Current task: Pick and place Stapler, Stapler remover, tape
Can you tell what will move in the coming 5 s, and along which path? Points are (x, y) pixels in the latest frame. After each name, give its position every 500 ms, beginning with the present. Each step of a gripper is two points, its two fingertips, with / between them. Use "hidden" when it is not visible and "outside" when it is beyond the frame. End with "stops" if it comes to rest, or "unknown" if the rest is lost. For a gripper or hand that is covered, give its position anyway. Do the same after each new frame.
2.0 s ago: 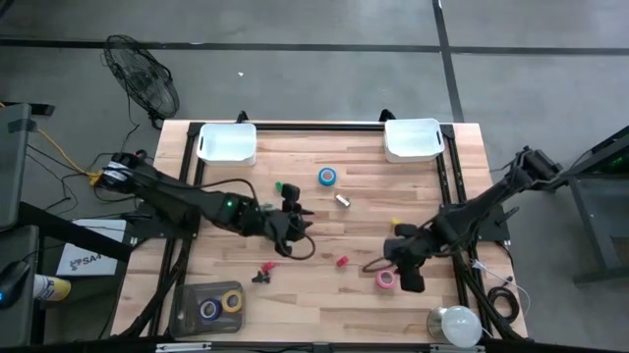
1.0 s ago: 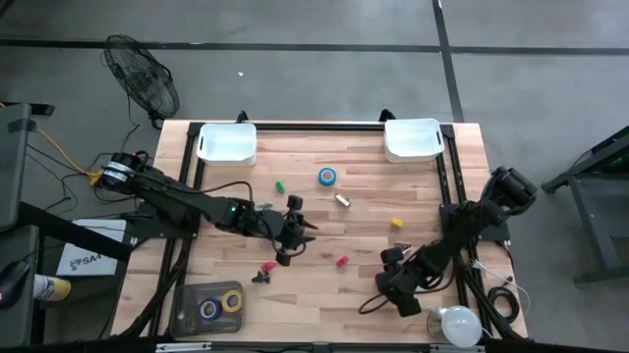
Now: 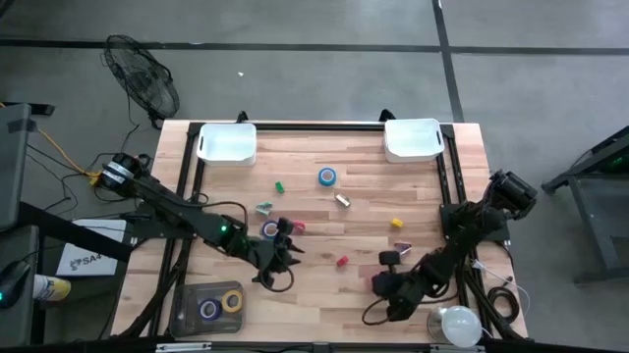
pink tape roll: (376, 283) (357, 285) (337, 287) (330, 277) (322, 266) (320, 263) (320, 254) (294, 266) (266, 280) (245, 288) (231, 293)
robot's left gripper: (304, 252)/(301, 260) (312, 249)/(310, 258) (319, 253)/(317, 262) (321, 256)/(319, 265) (323, 254)/(321, 263) (322, 255)/(322, 258) (322, 250)/(322, 252) (297, 259)/(296, 261) (261, 278)/(260, 281) (244, 288)/(243, 290) (228, 285)/(228, 288)
robot's right gripper: (373, 290)/(373, 287) (345, 294)/(344, 291) (335, 299)/(335, 296) (322, 278)/(322, 275) (318, 273)/(317, 270) (318, 271)/(317, 269) (321, 263)/(322, 253) (338, 246)/(344, 235) (339, 237)/(345, 228) (331, 234)/(336, 225) (328, 236)/(333, 226)

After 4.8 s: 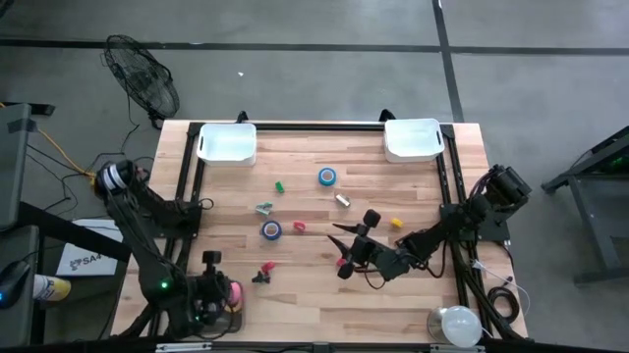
robot's left gripper: (233, 283)/(233, 285) (225, 283)/(225, 287) (222, 286)/(223, 292) (232, 279)/(232, 286) (240, 266)/(240, 272) (244, 262)/(245, 269) (252, 251)/(254, 257) (279, 226)/(280, 233) (310, 220)/(308, 228) (308, 206)/(307, 213) (288, 201)/(287, 208)
robot's right gripper: (328, 235)/(333, 225) (328, 237)/(333, 227) (327, 242)/(331, 232) (341, 242)/(344, 232) (335, 212)/(339, 203) (330, 181)/(335, 171) (330, 166)/(337, 152) (332, 177)/(335, 163) (329, 181)/(330, 167) (328, 185)/(329, 171) (328, 185)/(329, 172)

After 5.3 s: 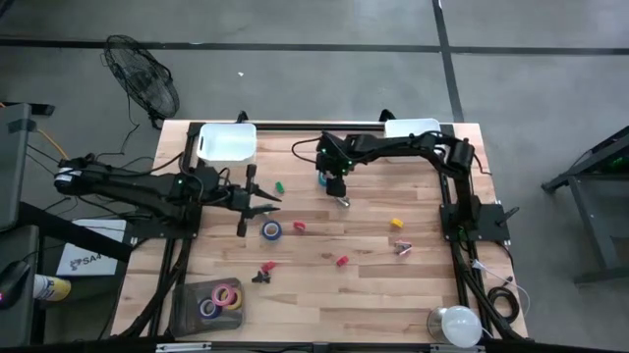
light blue tape roll: (327, 176) (327, 176) (327, 178) hidden hidden hidden (301, 230) (294, 232) (292, 231) (283, 225) (279, 225)
robot's left gripper: (282, 202)/(281, 209) (281, 202)/(280, 208) (281, 201)/(280, 208) (281, 202)/(280, 208) (281, 202)/(280, 209) (285, 204)/(284, 210) (287, 202)/(286, 209) (286, 214)/(284, 221) (285, 212)/(284, 220) (285, 210)/(282, 226) (286, 206)/(284, 222)
robot's right gripper: (327, 187)/(329, 174) (325, 190)/(326, 176) (327, 192)/(328, 178) (327, 191)/(328, 182) (329, 187)/(329, 185) (320, 203)/(320, 201) (307, 230)/(306, 228) (294, 244)/(294, 241) (292, 242)/(291, 240) (283, 237)/(283, 234) (280, 239)/(280, 236)

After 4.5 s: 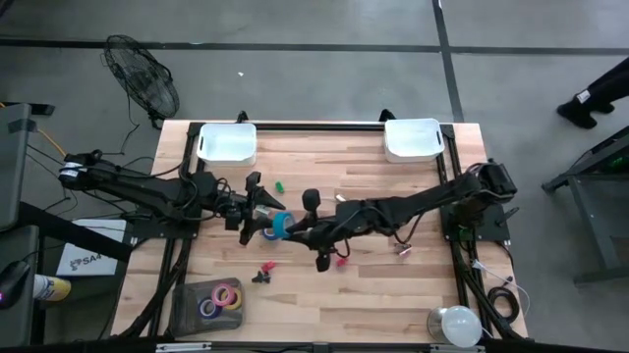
light blue tape roll: (283, 225) (279, 225) (276, 224) (274, 221) (274, 216) (264, 220) (241, 239) (218, 257) (205, 288) (200, 305) (200, 308)
robot's left gripper: (285, 210)/(282, 226) (286, 206)/(284, 222) (283, 203)/(283, 219) (283, 208)/(283, 211) (284, 208)/(284, 211) (284, 203)/(284, 206) (259, 226)/(258, 230) (229, 252)/(227, 255) (211, 280)/(210, 283) (202, 297)/(201, 300) (196, 295)/(196, 298)
robot's right gripper: (283, 237)/(283, 234) (280, 239)/(280, 236) (274, 236)/(274, 233) (273, 232)/(273, 229) (276, 233)/(276, 223) (293, 225)/(297, 210) (301, 220)/(307, 206) (303, 220)/(308, 207) (303, 220)/(308, 207) (301, 225)/(305, 212) (302, 227)/(306, 213)

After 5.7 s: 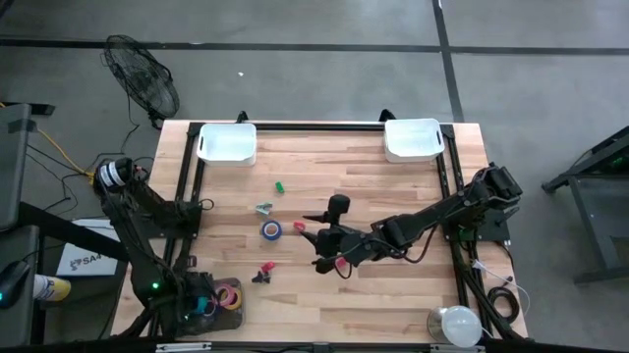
robot's left gripper: (199, 288)/(198, 298) (207, 265)/(208, 275) (226, 233)/(227, 242) (263, 210)/(263, 219) (271, 200)/(271, 209) (272, 209)/(269, 217) (277, 214)/(272, 221) (269, 217)/(263, 223) (271, 215)/(265, 221) (279, 216)/(274, 223) (281, 220)/(276, 226)
robot's right gripper: (302, 230)/(305, 216) (298, 234)/(298, 220) (323, 222)/(325, 209) (364, 206)/(368, 193) (377, 218)/(381, 206) (380, 228)/(383, 217) (377, 235)/(378, 223) (377, 237)/(378, 225) (377, 236)/(378, 224) (377, 238)/(378, 226) (379, 241)/(378, 229)

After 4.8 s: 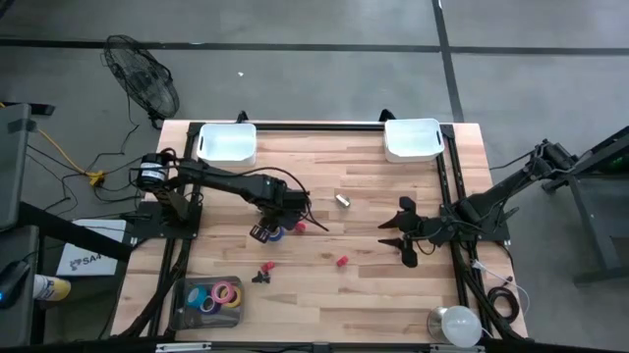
dark blue tape roll: (274, 231) (274, 231) (274, 229) (270, 229) (267, 257) (268, 259) (269, 260) (270, 262) (270, 262) hidden hidden
small red stapler: (267, 267) (267, 267) (267, 267) (267, 267) (267, 267) (269, 268) (271, 269) (272, 271) (277, 279) stops
robot's left gripper: (280, 219)/(276, 225) (279, 219)/(274, 226) (279, 221)/(278, 222) (275, 223)/(274, 223) (265, 226)/(265, 226) (273, 229)/(270, 234) (270, 243)/(263, 255) (264, 251)/(256, 263) (269, 256)/(262, 265) stops

